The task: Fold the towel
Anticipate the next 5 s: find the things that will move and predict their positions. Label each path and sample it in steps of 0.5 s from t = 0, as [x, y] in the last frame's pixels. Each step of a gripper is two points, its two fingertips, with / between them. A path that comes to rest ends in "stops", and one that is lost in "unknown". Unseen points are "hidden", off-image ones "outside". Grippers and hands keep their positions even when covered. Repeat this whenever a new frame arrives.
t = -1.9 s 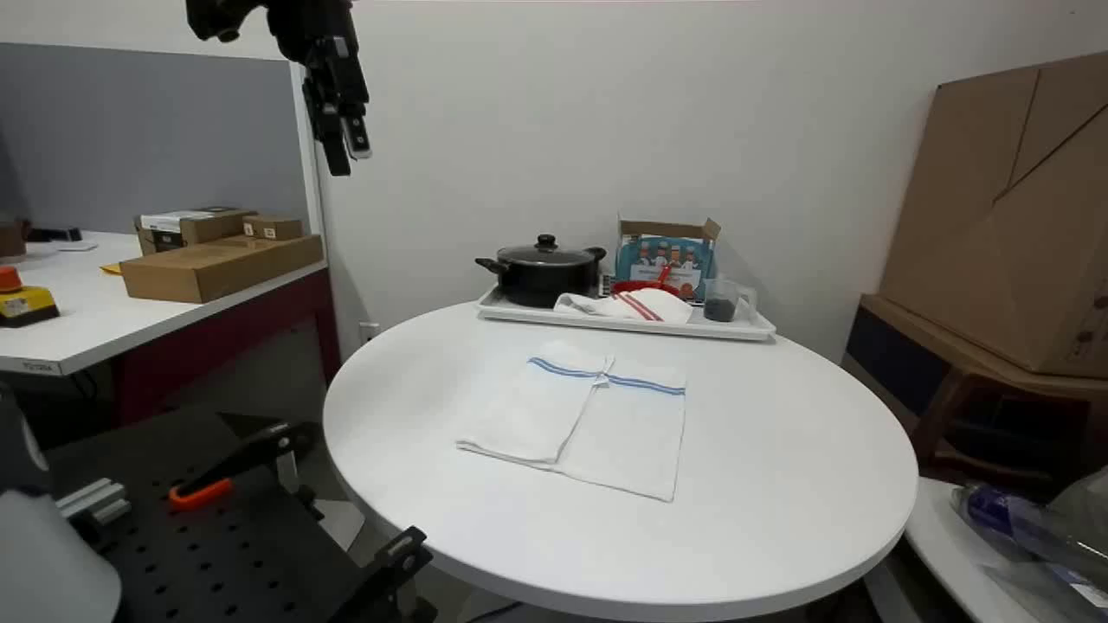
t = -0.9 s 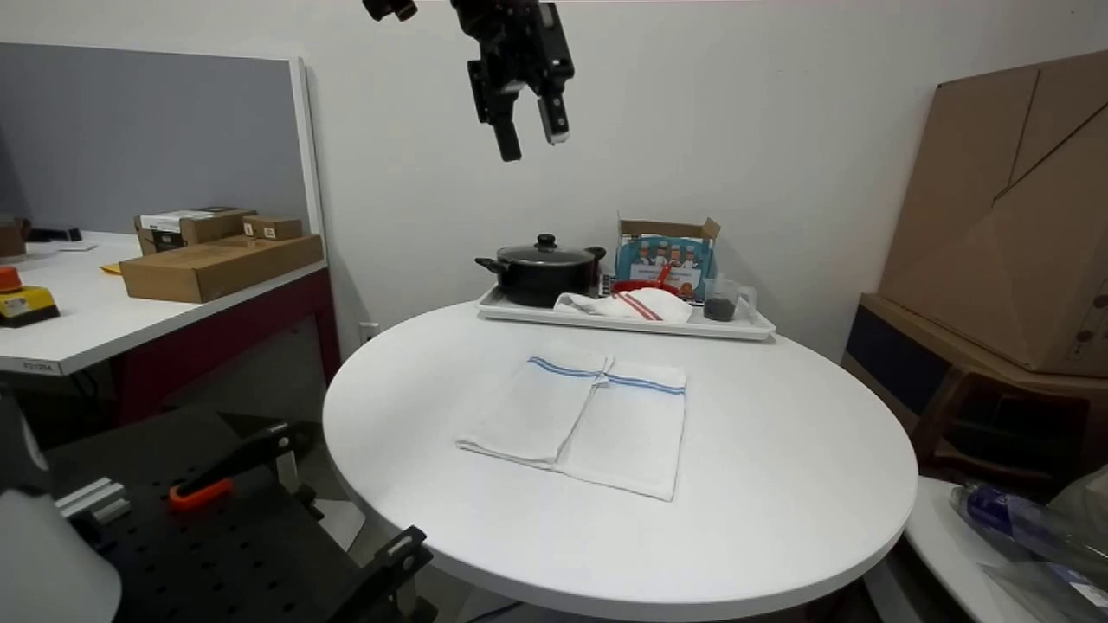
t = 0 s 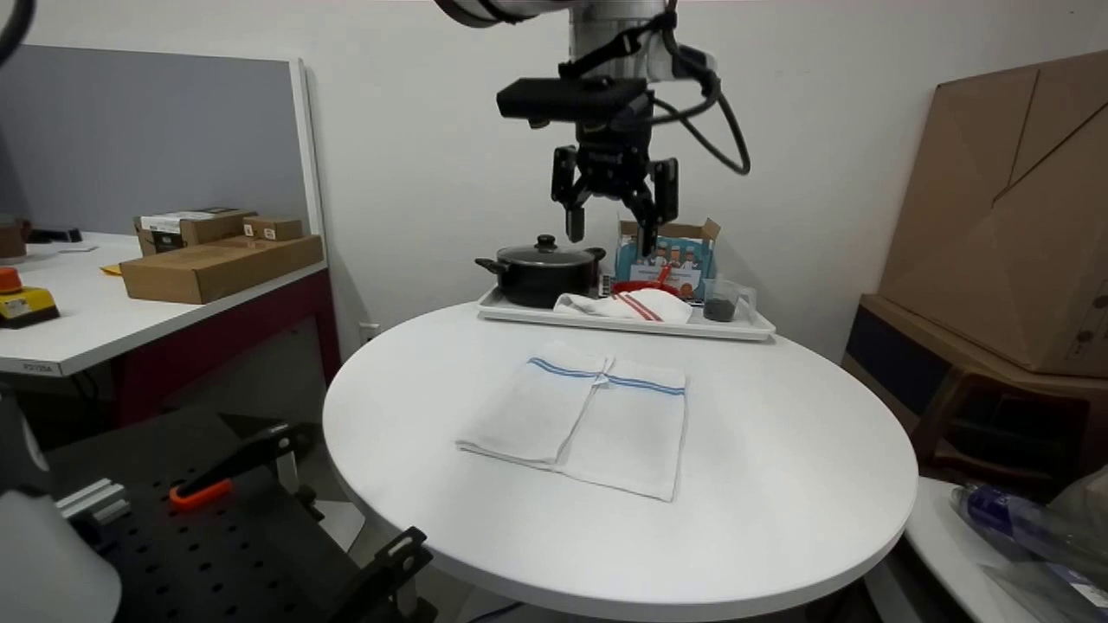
gripper: [642, 259]/[580, 243] [633, 334]/[583, 298] [649, 383]/[605, 341] [671, 420]/[629, 375] [687, 457]/[645, 413] [692, 475]/[651, 432] [678, 477]/[640, 438] [665, 492]/[626, 451] [672, 498]/[632, 458] [686, 514]/[646, 475] [678, 505]/[657, 484]

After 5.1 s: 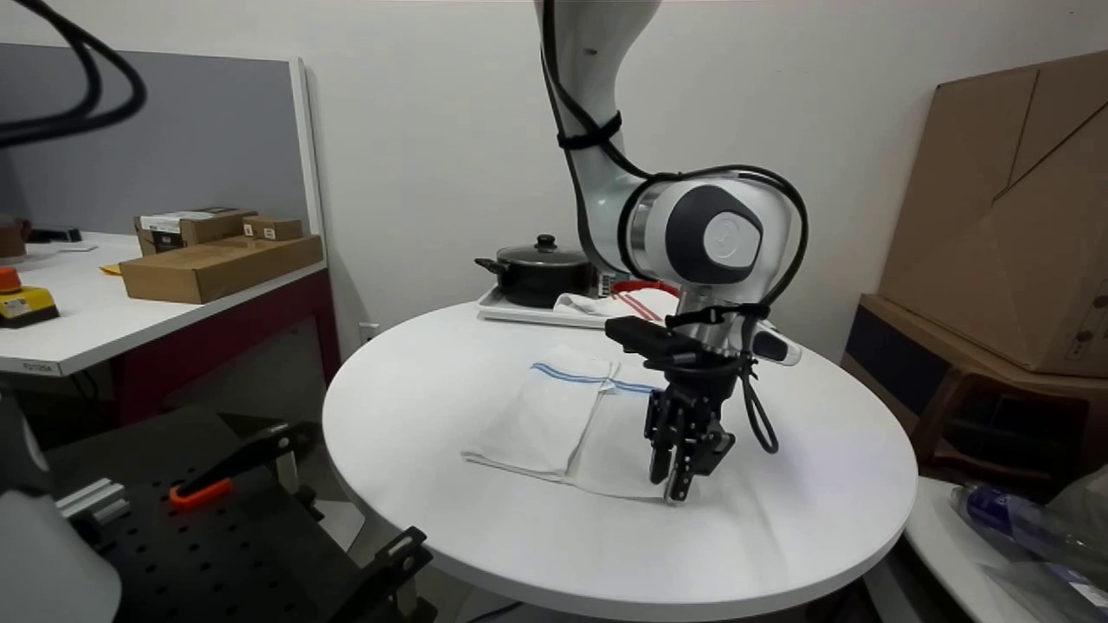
white towel with blue stripes: [585, 424] [585, 424] [585, 417] [597, 394] [553, 380] [464, 389] [460, 401] stops
gripper: [675, 502]/[657, 484] [659, 485]/[657, 483] [648, 438]/[646, 435] [640, 348]/[639, 345] [535, 308]/[533, 307] [407, 343]/[404, 342] [431, 362]/[397, 367] [477, 341]/[424, 359] [472, 354]/[438, 359] [473, 383]/[447, 386] [444, 415]/[429, 415]

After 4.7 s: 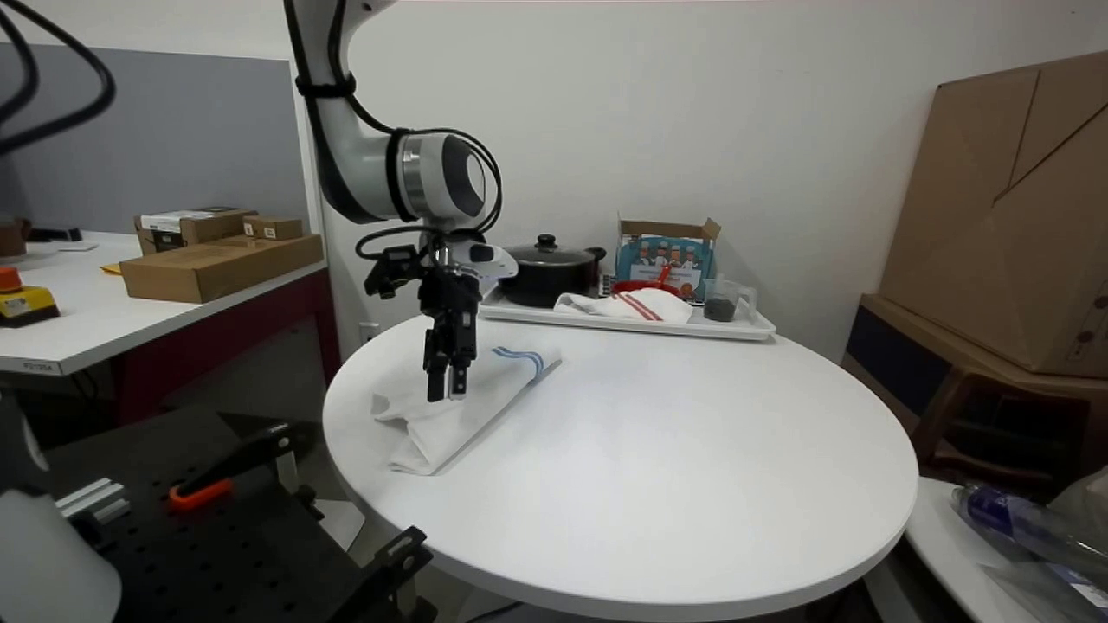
white towel with blue stripes: [460, 401] [465, 409] [470, 417] [475, 424] [481, 427] [493, 437] [510, 422] [527, 406] [544, 387] [558, 349] [565, 345]
gripper: [460, 398]/[439, 400] [435, 430]/[423, 429] [437, 461]/[436, 457] [465, 461]/[465, 460] [480, 453]/[480, 452] [501, 437]/[502, 436] [528, 406]/[530, 404] [556, 354]/[558, 352] [573, 306]/[575, 304] [581, 247]/[582, 246] [562, 245]/[563, 244]

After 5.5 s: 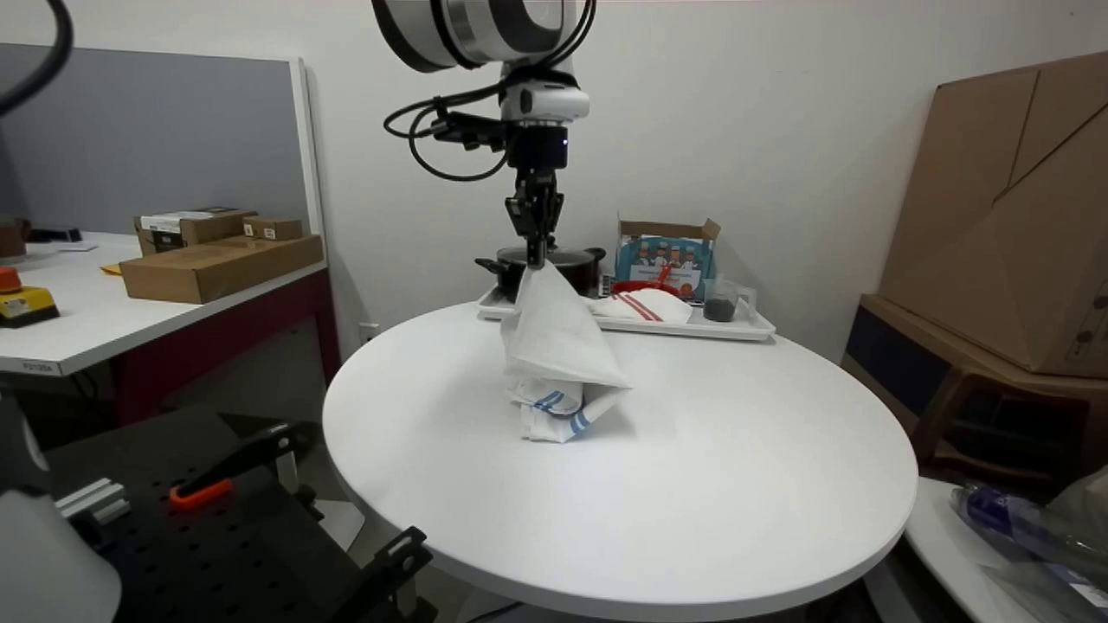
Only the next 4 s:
white towel with blue stripes: [559, 358] [563, 372] [570, 392] [576, 402] stops
gripper: [538, 268]/[540, 267] [516, 294]/[518, 294] [524, 340]/[525, 340] [539, 366]/[541, 366] [534, 372]/[540, 370] [521, 339]/[534, 331] [524, 296]/[527, 294] [577, 224]/[546, 246] [626, 143]/[565, 180]

